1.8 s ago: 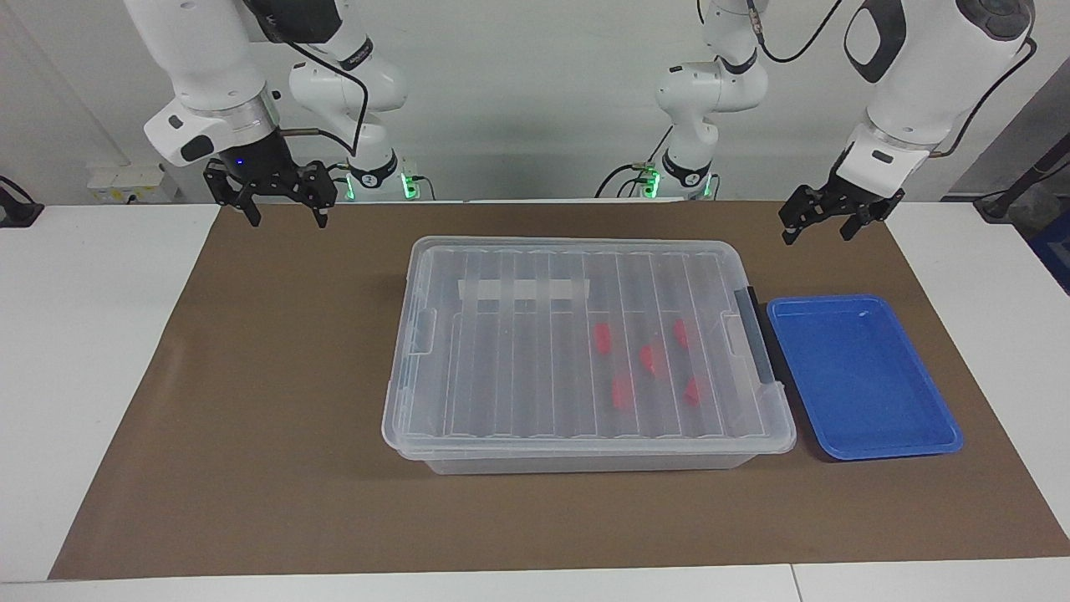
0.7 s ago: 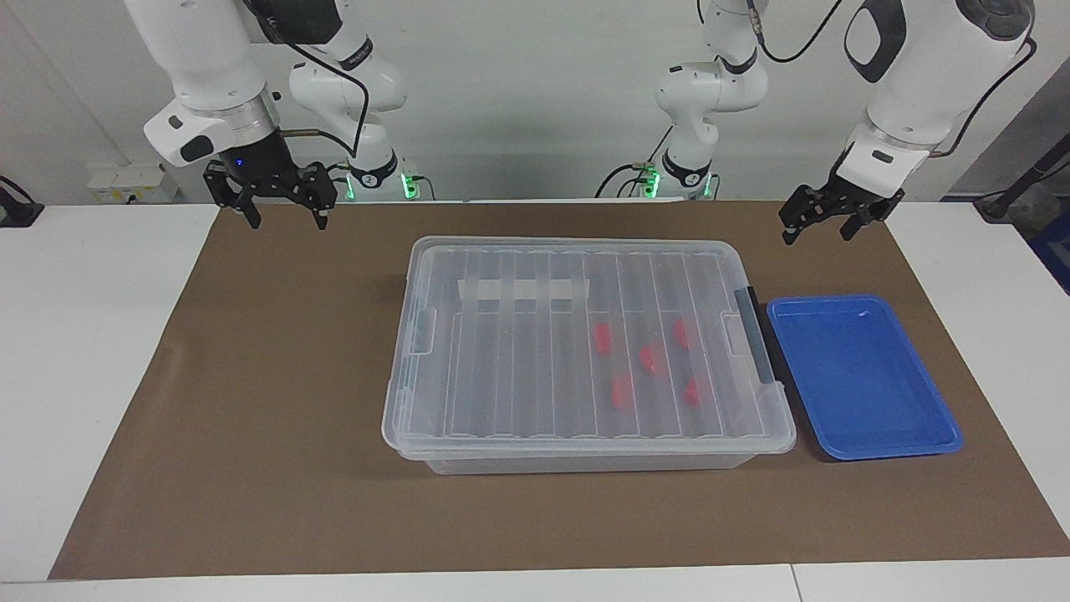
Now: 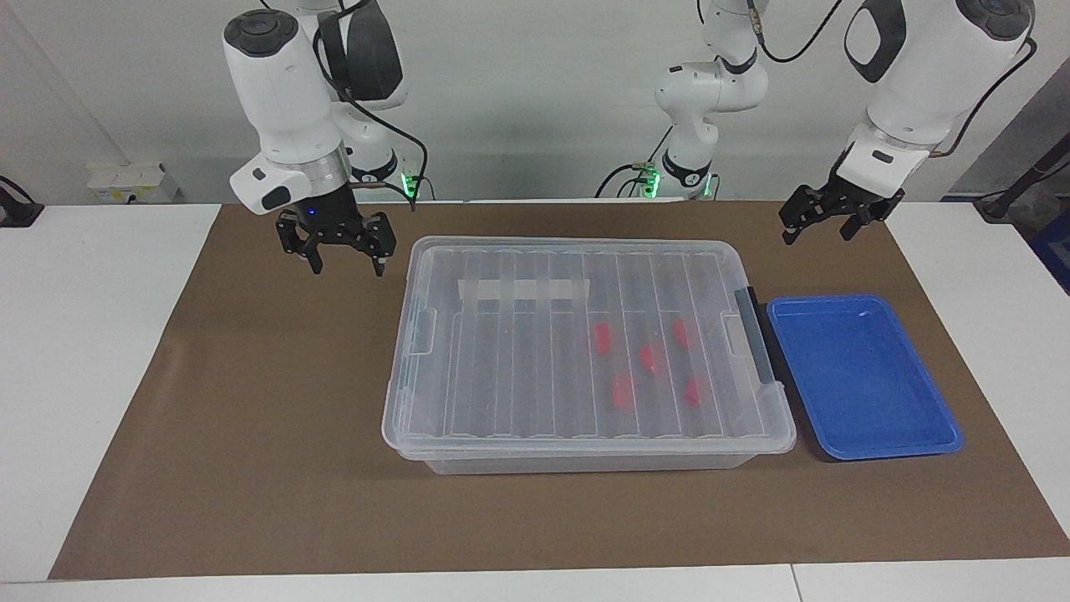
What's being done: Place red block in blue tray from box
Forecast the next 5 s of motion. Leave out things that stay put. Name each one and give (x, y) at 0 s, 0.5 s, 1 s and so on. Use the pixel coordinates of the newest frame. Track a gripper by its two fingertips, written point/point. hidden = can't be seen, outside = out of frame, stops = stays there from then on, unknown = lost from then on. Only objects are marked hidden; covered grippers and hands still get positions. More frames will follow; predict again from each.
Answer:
clear plastic box lid: (583, 341) (583, 341) (583, 341) (581, 341) (559, 341) (516, 341) (472, 340) (447, 339) (441, 339) (450, 339) (450, 339)
robot's left gripper: (792, 239)/(845, 235) (792, 239)/(845, 235) (792, 239)/(845, 235) (792, 239)/(845, 235) (792, 239)/(845, 235) (792, 239)/(845, 235) (813, 268)/(855, 251) (735, 328)/(762, 298) (692, 351)/(726, 324) (657, 370)/(696, 350) (651, 372)/(690, 354)
robot's right gripper: (322, 270)/(379, 273) (346, 306)/(400, 307) (370, 330)/(422, 330) (364, 331)/(416, 331) (336, 337)/(389, 334) (292, 345)/(346, 337) (245, 350)/(300, 335) (222, 351)/(277, 332) (237, 345)/(293, 329) (279, 305)/(336, 299) (266, 274)/(324, 274)

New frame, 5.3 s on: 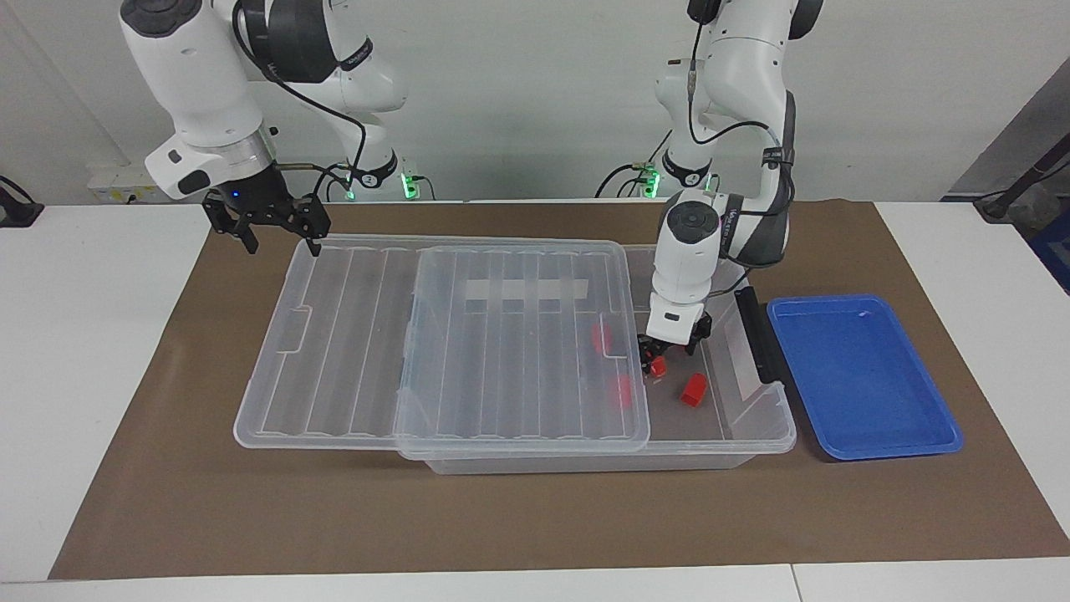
red block: (655, 365) (655, 365) (655, 365) (655, 365) (659, 365) (707, 334) (788, 309) (876, 303) (890, 350) (883, 379) (863, 381)
robot's left gripper: (648, 372)/(688, 355) (638, 375)/(678, 360) (634, 376)/(673, 362) (644, 375)/(660, 370) (646, 375)/(661, 370) (683, 355)/(698, 347) (792, 292)/(810, 287) (859, 303)/(879, 302) (879, 354)/(898, 353) (873, 385)/(891, 385) (855, 387)/(873, 387)
robot's right gripper: (257, 249)/(315, 252) (249, 227)/(308, 234) stops

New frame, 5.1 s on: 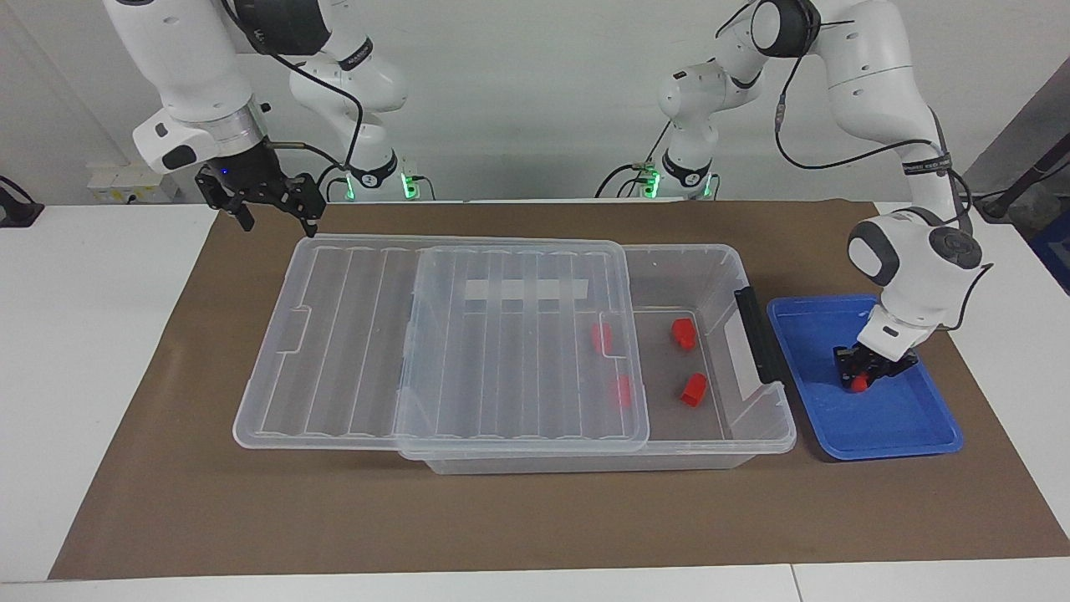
clear plastic box lid: (450, 339) (450, 339) (450, 339) (450, 339) (450, 339) (450, 339) (483, 339) (522, 339) (556, 340) (574, 341) (578, 341)
red block: (858, 381) (850, 374) (843, 372) stops
robot's left gripper: (849, 384)/(867, 384) (843, 376)/(860, 375) (833, 378)/(849, 376) (819, 377)/(858, 373) (846, 348)/(894, 344) (844, 250)/(899, 249) (830, 237)/(886, 237) (810, 237)/(871, 237) (817, 237)/(878, 236) (823, 236)/(883, 235) (826, 236)/(886, 235)
robot's right gripper: (252, 226)/(311, 232) (251, 230)/(302, 236) (260, 251)/(264, 252) (244, 275)/(244, 275) (240, 322)/(241, 322) (252, 340)/(252, 340) (290, 342)/(291, 342) (339, 338)/(339, 338) (373, 333)/(373, 333) (389, 330)/(390, 329) (392, 329)/(392, 329)

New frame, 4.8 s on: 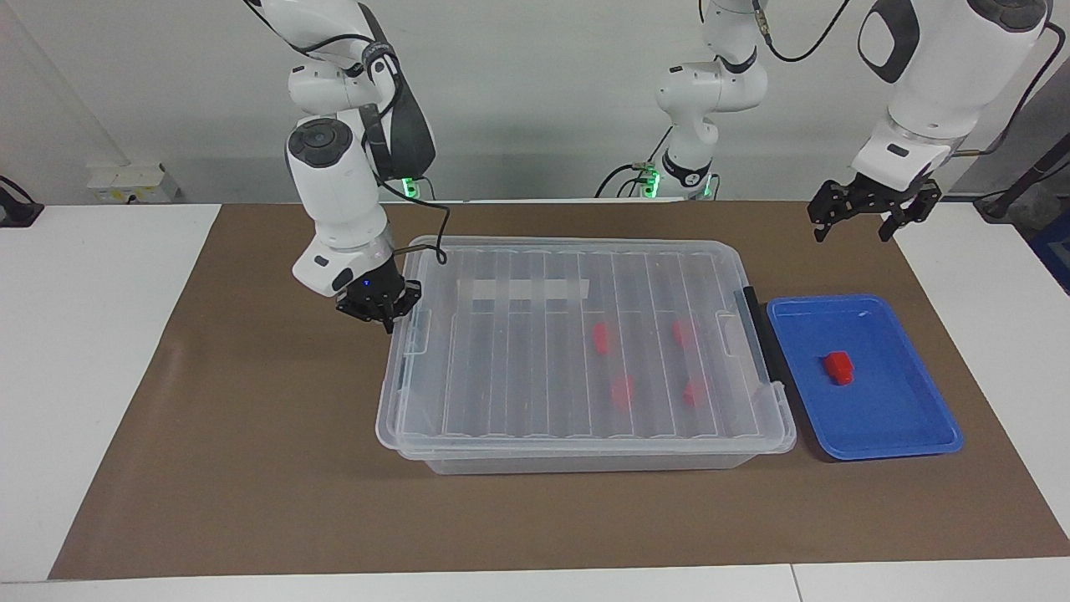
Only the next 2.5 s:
robot's right gripper: (391, 329)/(391, 329) (389, 328)/(389, 328) (320, 301)/(339, 302) (253, 255)/(309, 261) (240, 222)/(299, 229) (240, 219)/(300, 224)

